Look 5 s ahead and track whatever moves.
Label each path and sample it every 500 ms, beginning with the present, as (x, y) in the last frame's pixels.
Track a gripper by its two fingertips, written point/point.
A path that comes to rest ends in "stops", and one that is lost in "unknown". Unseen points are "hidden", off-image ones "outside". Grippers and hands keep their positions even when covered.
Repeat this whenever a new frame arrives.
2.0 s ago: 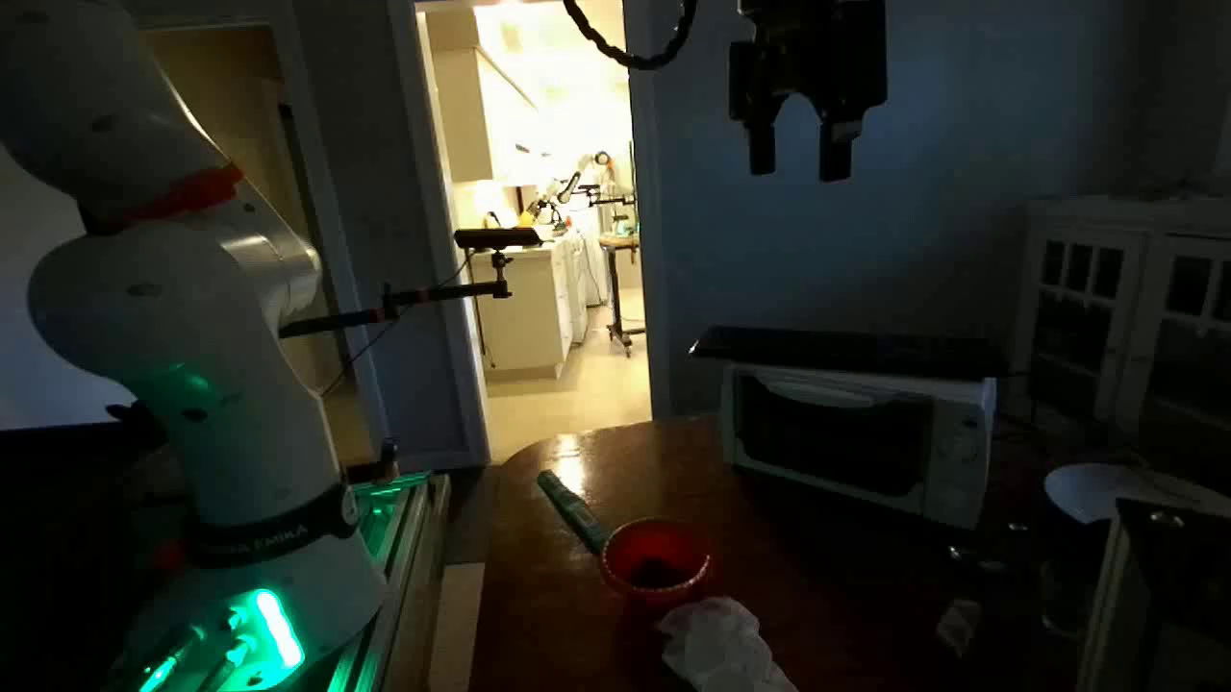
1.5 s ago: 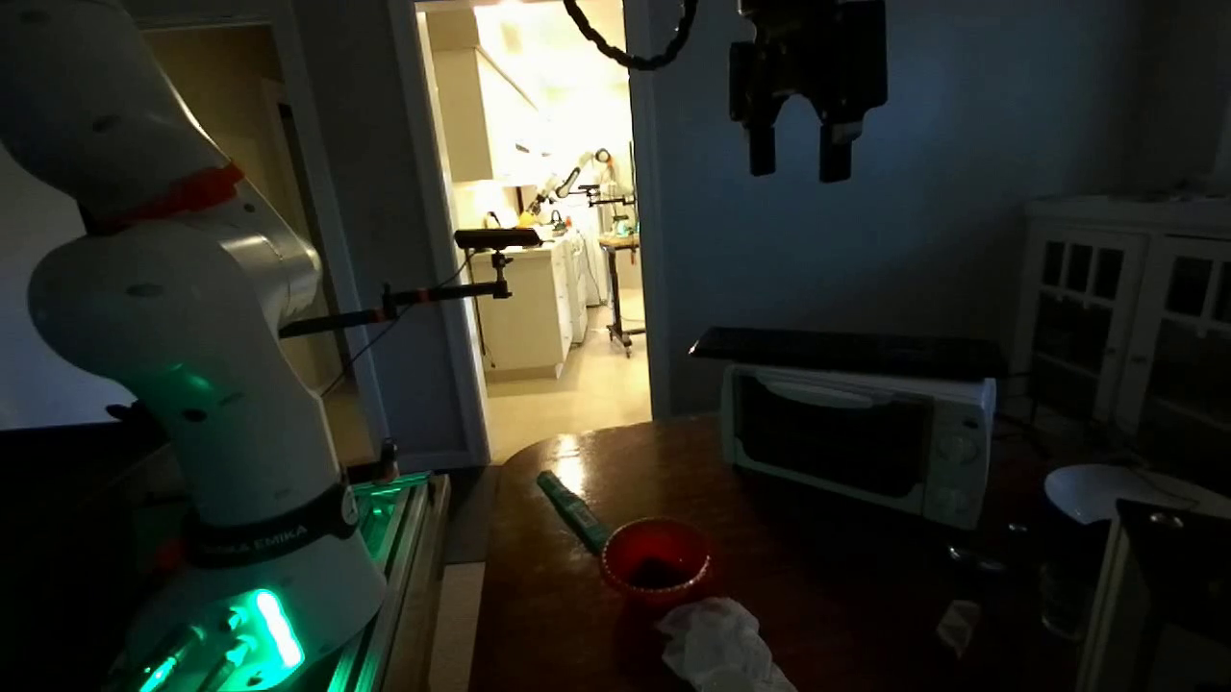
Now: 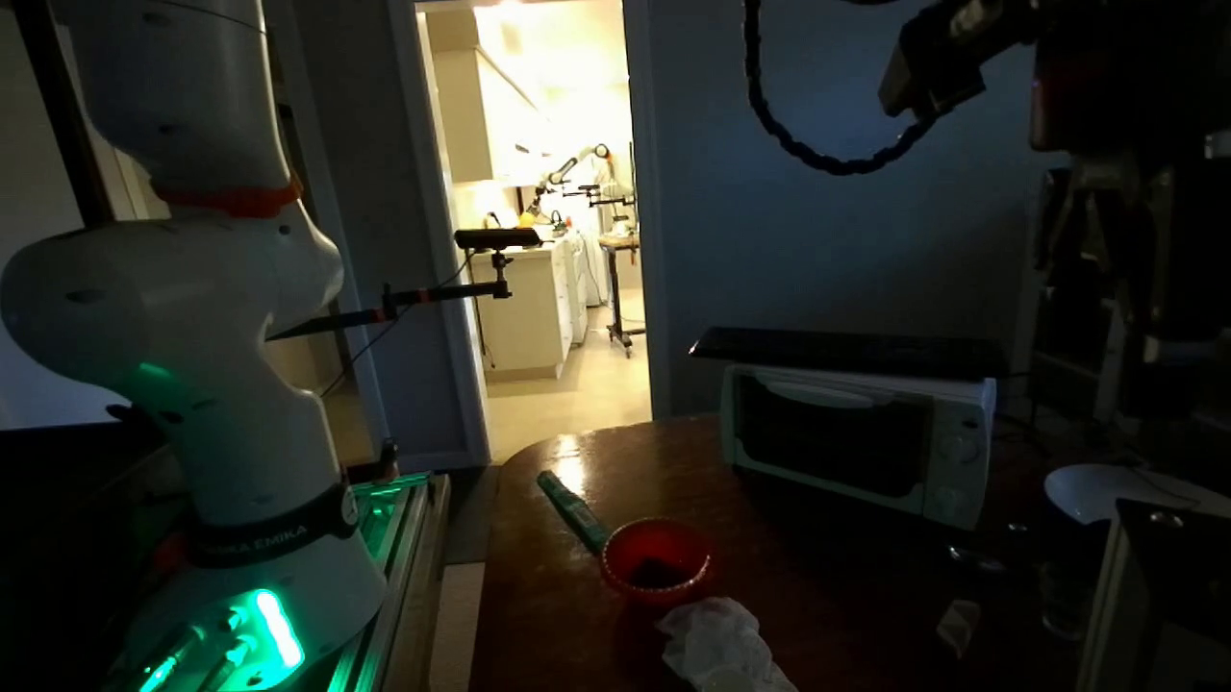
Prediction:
gripper: (1157, 415)/(1073, 357) outside/(1195, 444) outside outside/(1223, 487) outside outside outside outside outside outside outside

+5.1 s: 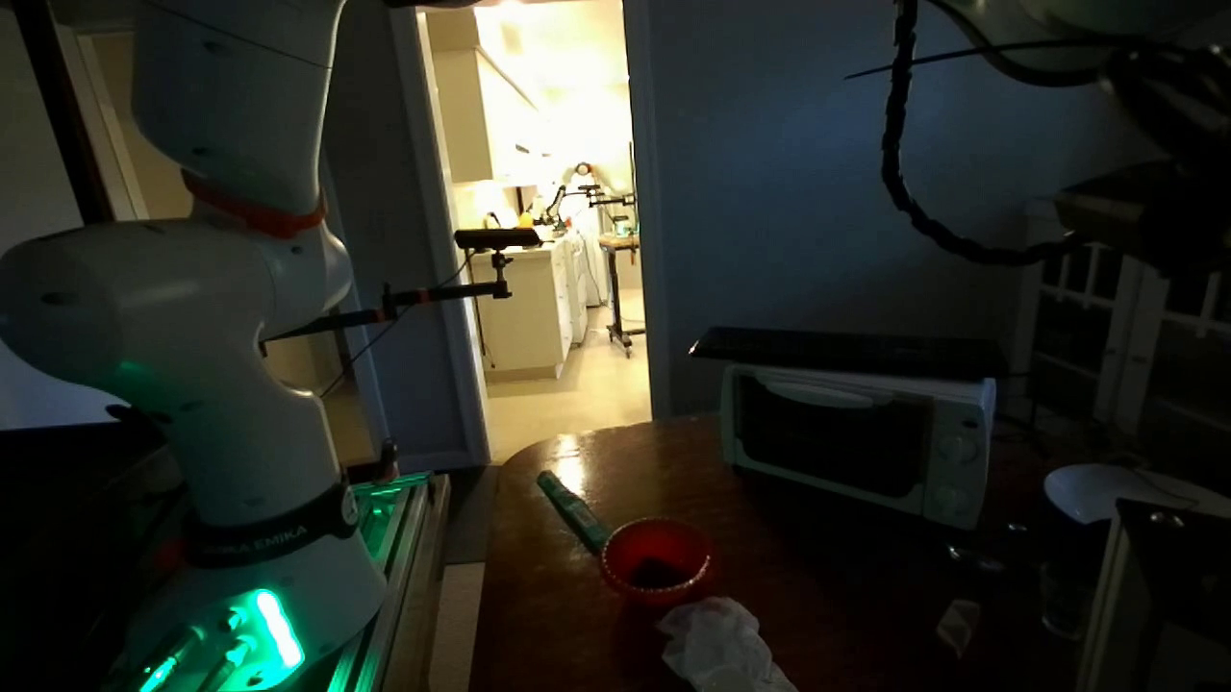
blue spatula: hidden hidden hidden hidden hidden hidden hidden (1142, 634) (1070, 582) (934, 483) (881, 454)
gripper: outside outside outside outside outside outside outside (1196, 592)/(1163, 534) (1073, 538)/(1056, 490) (933, 420)/(918, 386) (838, 384)/(820, 357)

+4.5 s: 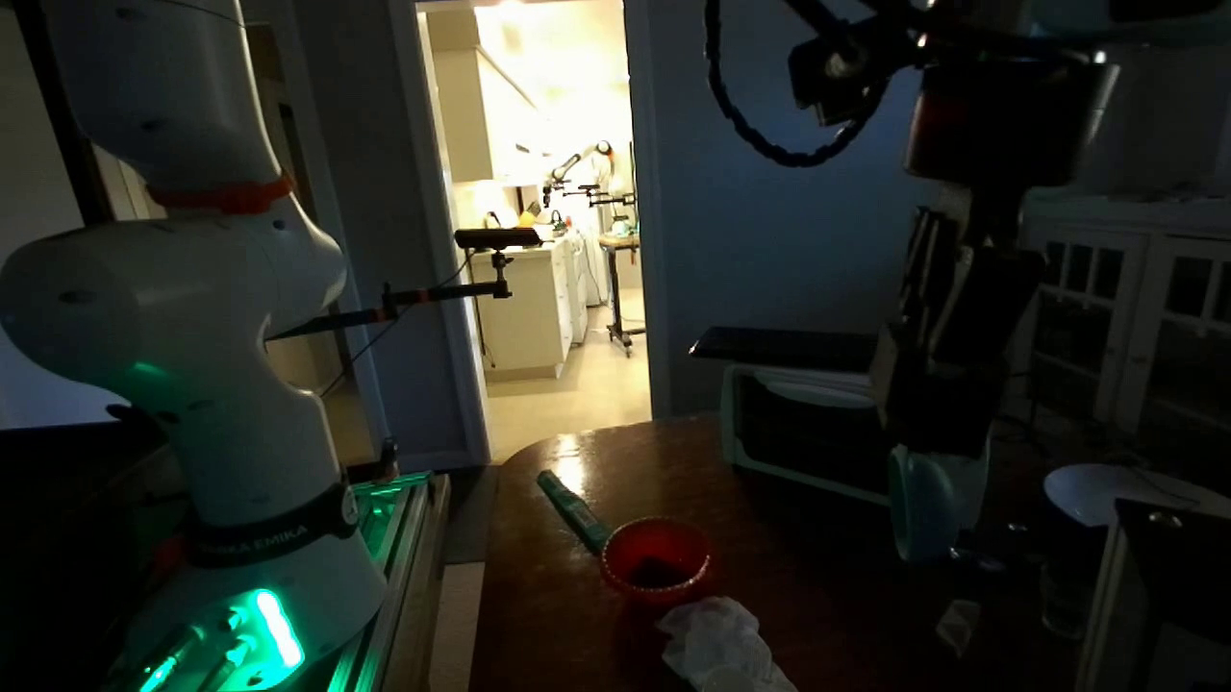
blue spatula: (925, 477) (878, 452) (826, 427) (748, 407) (687, 423) (674, 441) (662, 459) (656, 488) (668, 515) (673, 526) (678, 537)
gripper: (927, 414)/(911, 381) (834, 383)/(816, 356) (826, 379)/(809, 353) (737, 359)/(721, 341) (682, 393)/(666, 377) (660, 420)/(645, 404) (659, 425)/(644, 408) (651, 460)/(637, 441) (666, 487)/(651, 467) (669, 504)/(655, 484) (671, 514)/(656, 494)

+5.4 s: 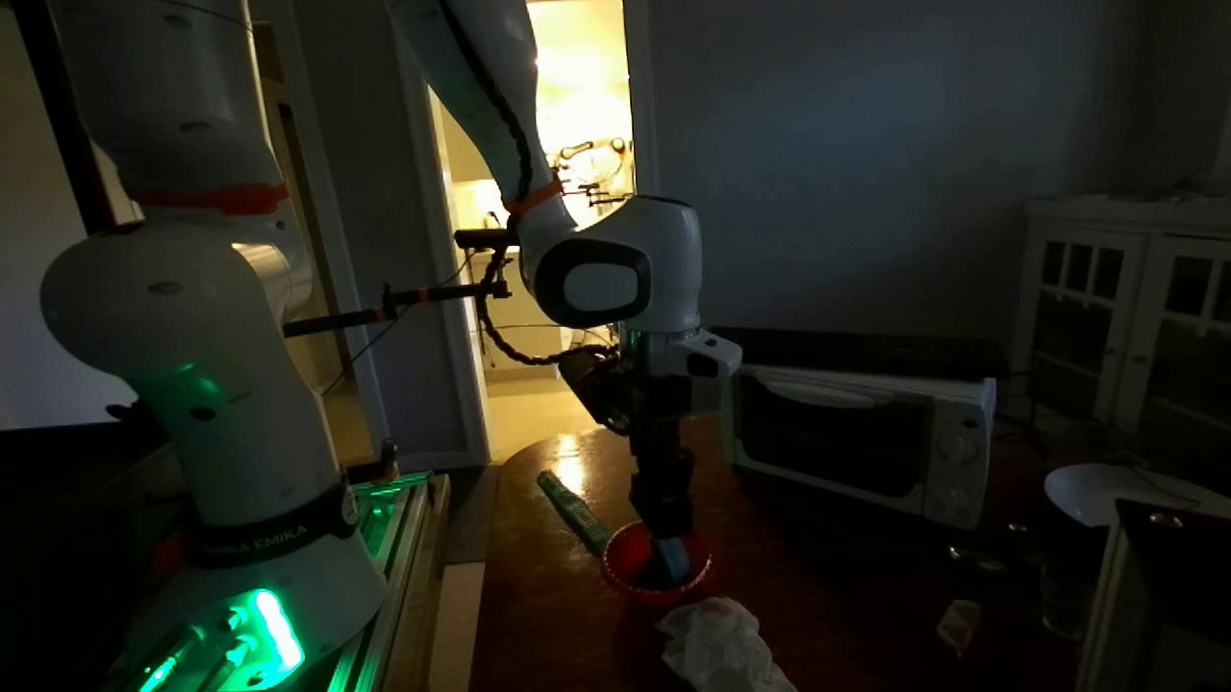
blue spatula: (669, 542) (655, 526) (653, 521) (658, 521) (673, 536) (686, 551) (661, 558) (643, 550) (646, 541) (647, 547) (648, 553)
gripper: (664, 515)/(649, 496) (648, 498)/(633, 479) (645, 488)/(633, 469) (652, 493)/(639, 473) (666, 508)/(653, 488) (678, 524)/(663, 505) (654, 531)/(641, 512) (637, 519)/(626, 499) (644, 509)/(633, 488) (661, 513)/(649, 493) (666, 529)/(653, 509)

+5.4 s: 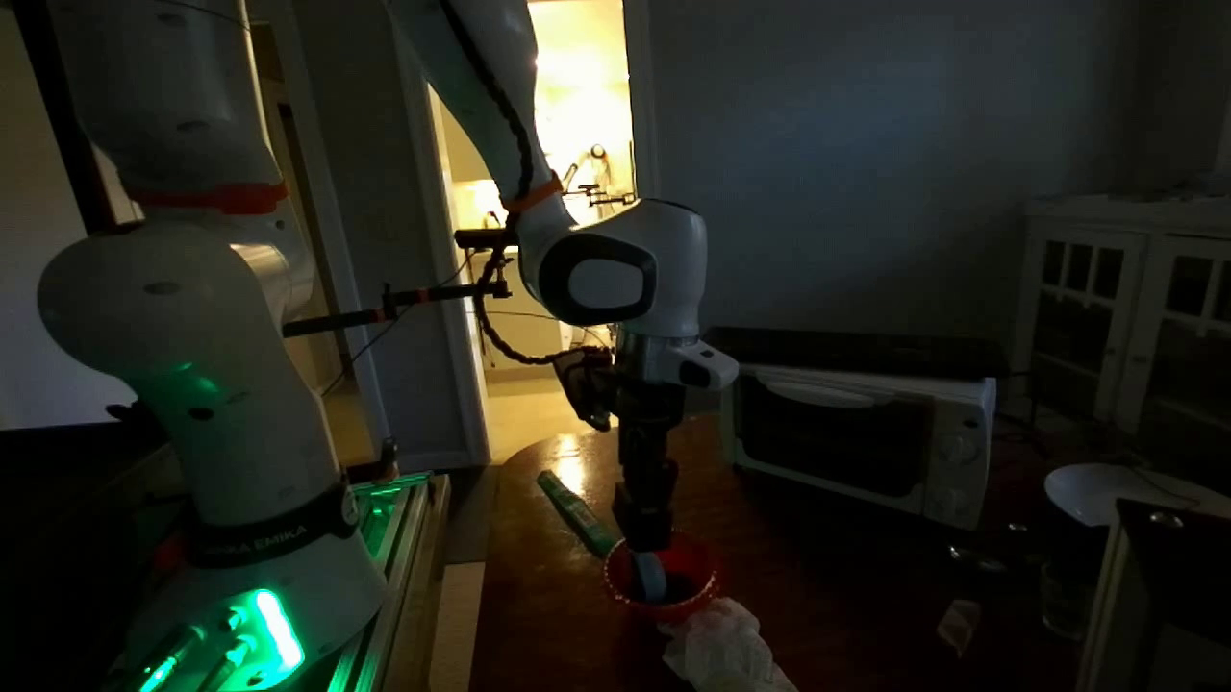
blue spatula: (648, 557) (660, 549) (671, 540) (681, 560) (656, 571) (645, 553) (664, 542) (669, 561) (640, 552) (659, 541) (671, 546)
gripper: (643, 528)/(632, 508) (645, 516)/(634, 495) (663, 512)/(653, 491) (674, 529)/(661, 509) (653, 538)/(640, 520) (638, 523)/(628, 503) (656, 513)/(647, 493) (662, 531)/(651, 512) (636, 524)/(627, 503) (653, 511)/(645, 490) (663, 519)/(654, 498)

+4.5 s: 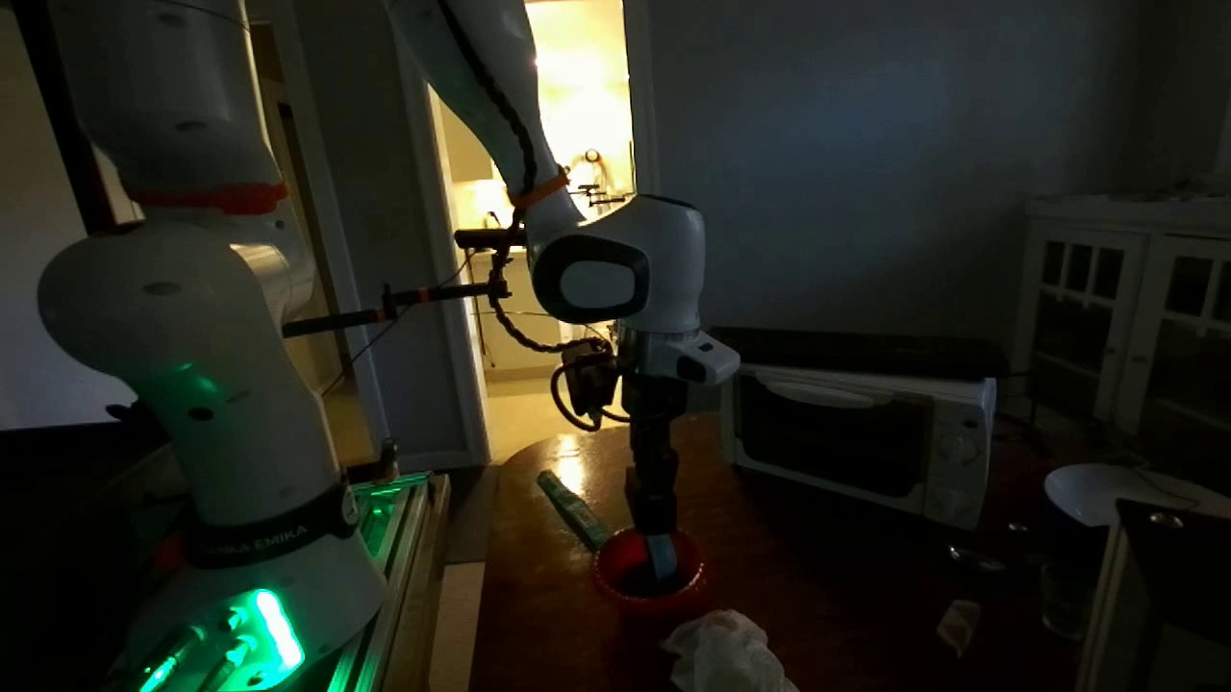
blue spatula: (658, 540) (670, 546) (683, 520) (695, 493) (707, 467) (710, 460) (705, 463) (698, 471) (695, 474) (684, 482) (674, 497)
gripper: (651, 512)/(642, 491) (663, 517)/(654, 496) (668, 509)/(659, 489) (683, 462)/(672, 445) (694, 437)/(682, 425) (693, 426)/(682, 416) (689, 431)/(678, 421) (682, 439)/(672, 427) (678, 441)/(672, 429) (665, 444)/(664, 435) (655, 459)/(661, 452)

